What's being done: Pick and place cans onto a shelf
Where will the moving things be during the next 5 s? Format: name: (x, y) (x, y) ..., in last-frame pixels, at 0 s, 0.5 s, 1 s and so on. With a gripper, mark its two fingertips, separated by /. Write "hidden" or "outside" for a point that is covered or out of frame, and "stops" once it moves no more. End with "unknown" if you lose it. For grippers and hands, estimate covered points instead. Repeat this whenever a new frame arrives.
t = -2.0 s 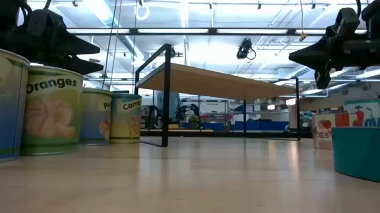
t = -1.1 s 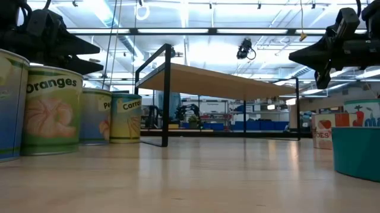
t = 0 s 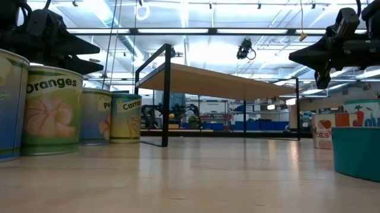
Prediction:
robot's left gripper: (103, 68)/(99, 52) (103, 68)/(99, 52) (103, 66)/(99, 49) (104, 42)/(97, 7) (103, 36)/(94, 0) (101, 44)/(97, 12) (101, 18)/outside (109, 0)/outside outside outside outside
robot's right gripper: (288, 57)/(288, 59) (288, 57)/(288, 59) (288, 58)/(288, 60) (294, 29)/(293, 31) (299, 20)/(298, 21) (300, 17)/(299, 19) (292, 3)/(291, 4) (279, 4)/(279, 5) (295, 19)/(295, 19) (322, 39)/(320, 45) (346, 59)/(331, 70)

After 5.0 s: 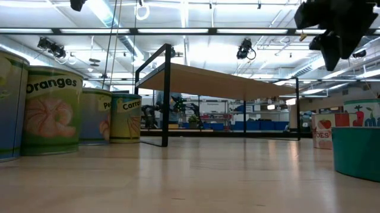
alphabet soup can: (366, 125) (366, 125) (366, 125) (366, 125) (366, 125) (364, 123) (355, 111) (345, 99) (318, 83) (285, 66) (277, 66)
red and white tomato can: (335, 131) (335, 131) (335, 131) (335, 131) (335, 131) (334, 131) (331, 131) (328, 131) stops
robot's left gripper: outside outside (116, 12)/outside (115, 15)/outside stops
robot's right gripper: (346, 59)/(331, 70) (342, 63)/(321, 72) (353, 66)/(330, 76) (378, 84)/(336, 91) (378, 100)/(339, 104) outside/(356, 115) outside/(354, 124) (353, 102)/(334, 104) (317, 63)/(309, 70) (282, 59)/(280, 62) (276, 70)/(271, 72)

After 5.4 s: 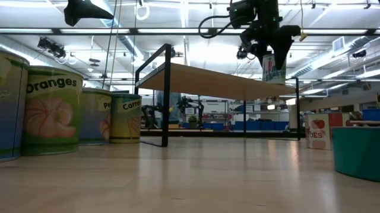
red and white tomato can: (327, 131) (327, 131) (327, 131) (327, 131) (327, 131) (327, 131) (327, 131) (327, 131) (327, 131) (326, 131) (323, 125)
robot's right gripper: (278, 69)/(266, 73) (281, 72)/(268, 76) (284, 73)/(269, 75) (284, 68)/(270, 68) (286, 56)/(274, 56) (268, 27)/(260, 37) (297, 23)/(277, 41) (320, 61)/(296, 75) (329, 97)/(293, 104) (338, 124)/(299, 124) (336, 132)/(304, 130)

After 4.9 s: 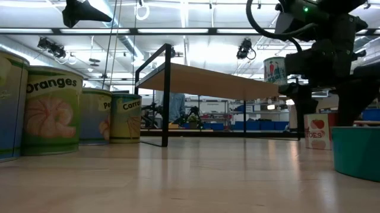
red and white tomato can: (326, 131) (301, 85) (277, 71) (254, 65) (251, 68) (253, 72) (253, 74) (254, 74) (261, 75) stops
robot's right gripper: (338, 134)/(305, 132) (311, 89)/(287, 93) (275, 51)/(268, 61) (244, 63)/(247, 67) (242, 73)/(250, 76) (246, 74)/(255, 76) (239, 68)/(246, 70) (235, 75)/(240, 73) (242, 76)/(248, 72) (226, 69)/(231, 70) (234, 38)/(224, 52)

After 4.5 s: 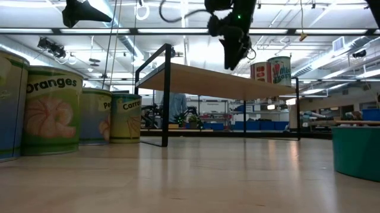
green dotted peas can: hidden hidden hidden hidden hidden hidden hidden (346, 113) (284, 75) (245, 54) (242, 61)
robot's left gripper: (112, 21)/outside (109, 24)/(112, 4) (111, 23)/(110, 8) stops
robot's right gripper: (226, 69)/(231, 70) (234, 38)/(224, 52) (282, 22)/(253, 48) outside/(328, 80) outside/(373, 96) outside/(376, 117) outside/(377, 138) (379, 107)/(335, 114) (266, 48)/(272, 60) (233, 56)/(250, 63) (232, 65)/(250, 69)

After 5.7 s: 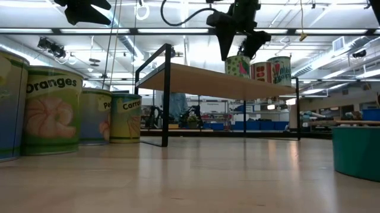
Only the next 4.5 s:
green dotted peas can: (237, 70) (241, 70) (245, 71) stops
robot's left gripper: (111, 23)/(111, 9) (111, 23)/(111, 9) (111, 23)/(111, 9) (111, 23)/(111, 8) (113, 16)/outside outside outside outside outside outside
robot's right gripper: (224, 61)/(244, 66) (227, 63)/(244, 64) (231, 65)/(247, 64) (200, 37)/(213, 48) outside/(183, 17) outside outside/(245, 2) outside/(295, 25) (362, 38)/(293, 79) outside/(322, 110)

